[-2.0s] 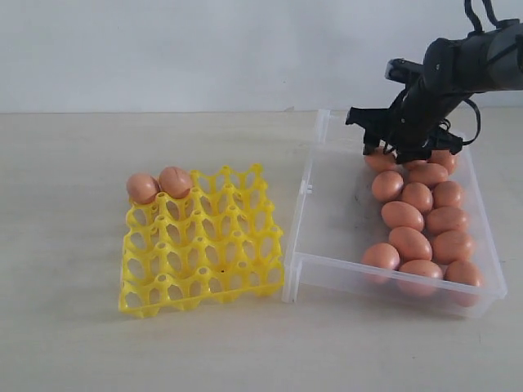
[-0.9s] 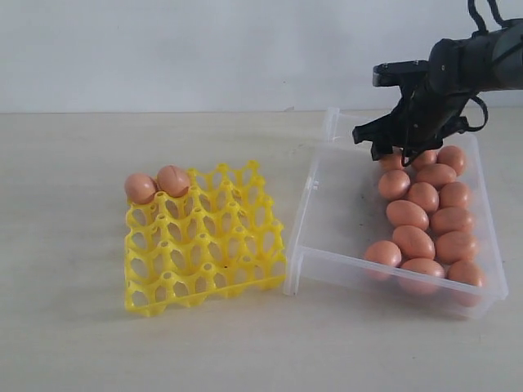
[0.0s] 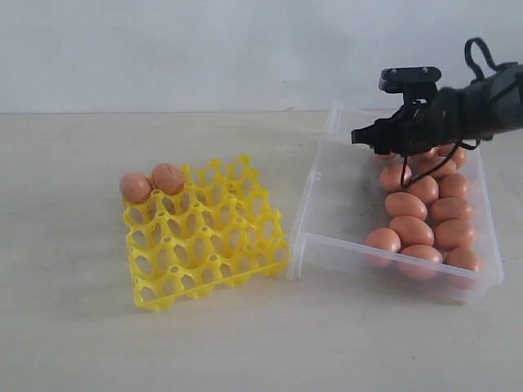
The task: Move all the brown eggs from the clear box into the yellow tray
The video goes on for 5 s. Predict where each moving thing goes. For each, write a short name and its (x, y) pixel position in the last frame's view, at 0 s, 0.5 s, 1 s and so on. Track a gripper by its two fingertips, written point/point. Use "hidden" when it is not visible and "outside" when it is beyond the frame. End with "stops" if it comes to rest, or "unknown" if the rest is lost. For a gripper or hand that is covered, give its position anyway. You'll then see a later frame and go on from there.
brown egg: (387, 149) (364, 83) (265, 94) (219, 112) (207, 134) (196, 156) (194, 163) (194, 165) (194, 167) (195, 169) (198, 172)
robot's right gripper: (374, 143)/(398, 142) (352, 89)/(375, 86) (255, 112)/(274, 103) (205, 120)/(224, 107) (194, 160)/(212, 149) (186, 168)/(204, 155) (191, 171)/(209, 158) (188, 175)/(207, 161) (187, 177)/(207, 160) (184, 181)/(213, 157) (160, 121)/(188, 97)

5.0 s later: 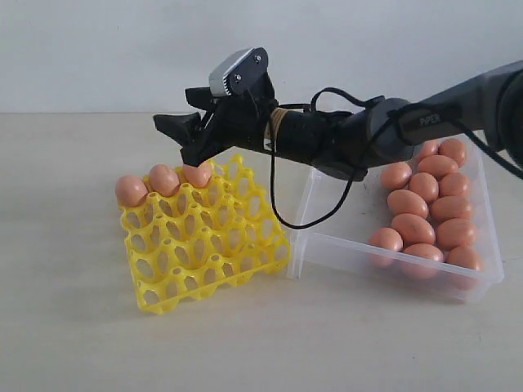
brown egg: (395, 175) (395, 175) (395, 175) (395, 175) (395, 175) (395, 175) (395, 175) (396, 176) (400, 177) (402, 179) (397, 161)
robot's right gripper: (160, 121)/(188, 97) (206, 159)/(206, 159) (205, 179)/(205, 179) (225, 123)/(225, 123) (340, 92)/(340, 92) (371, 138)/(394, 134) (389, 162)/(422, 167) (379, 158)/(414, 170) (385, 167)/(419, 181) (389, 169)/(416, 177) (381, 147)/(407, 149)

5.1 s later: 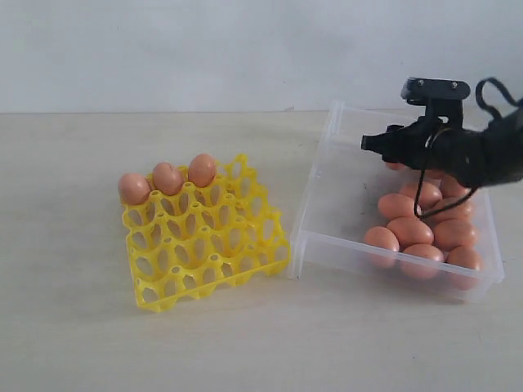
brown egg: (395, 157) (367, 133) (292, 131) (239, 131) (226, 149) (232, 154) (232, 154) (232, 154) (232, 156) stops
robot's right gripper: (380, 142)/(406, 143) (344, 119)/(368, 109) (278, 126)/(298, 114) (225, 125)/(244, 114) (211, 148)/(230, 136) (218, 154)/(237, 143) (221, 156)/(240, 144) (218, 157)/(237, 145) (220, 164)/(239, 152) (223, 168)/(245, 156) (220, 168)/(248, 152)

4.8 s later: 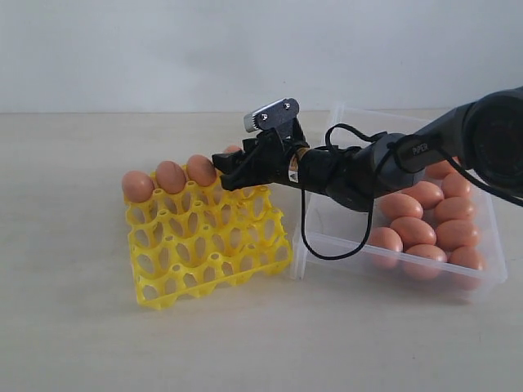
robot's right gripper: (220, 168)/(248, 153) (220, 167)/(247, 150) (218, 159)/(245, 141) (216, 134)/(245, 117) (226, 91)/(261, 68) (383, 42)/(437, 31) (377, 142)/(417, 130) (362, 186)/(391, 167) (393, 197)/(415, 172) (391, 217)/(409, 191) (397, 212)/(408, 181)

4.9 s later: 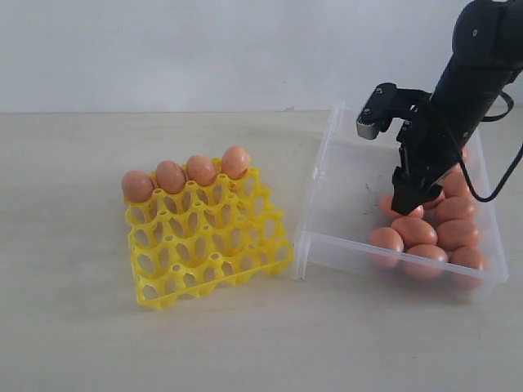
brown egg: (401, 207) (395, 201) (362, 175) (322, 134) (320, 94) (318, 54) (261, 51) (189, 110) (148, 153) (122, 181) (127, 181)
clear plastic box: (400, 202) (400, 202) (396, 202) (390, 202) stops
robot's right gripper: (398, 209)/(409, 178) (393, 223)/(403, 196) (322, 166)/(338, 151) (318, 152)/(336, 139) (390, 149)/(414, 133) (330, 66)/(359, 58) (238, 65)/(260, 57) (183, 129)/(203, 120) (122, 178)/(141, 159) (117, 200)/(132, 176) (126, 198)/(144, 180)

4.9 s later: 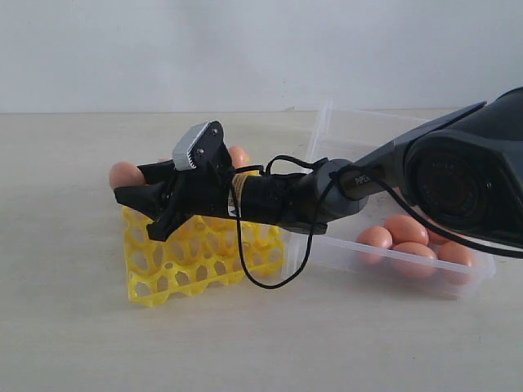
brown egg: (236, 161) (235, 161) (234, 161) (232, 162) (231, 164) (231, 164) (232, 165) (246, 167) hidden hidden hidden
brown egg: (127, 178) (128, 189) (129, 199) (131, 201) (132, 202) (129, 204) (127, 204) (136, 194) (142, 189) stops
robot's right gripper: (120, 194)/(137, 175) (124, 211)/(141, 192) (125, 220)/(140, 199) (135, 211)/(152, 194) (127, 233)/(140, 209) (125, 233)/(141, 212) (122, 239)/(148, 207) (130, 231)/(159, 201) (135, 226)/(166, 198) (147, 217)/(165, 199) (147, 213)/(165, 195)

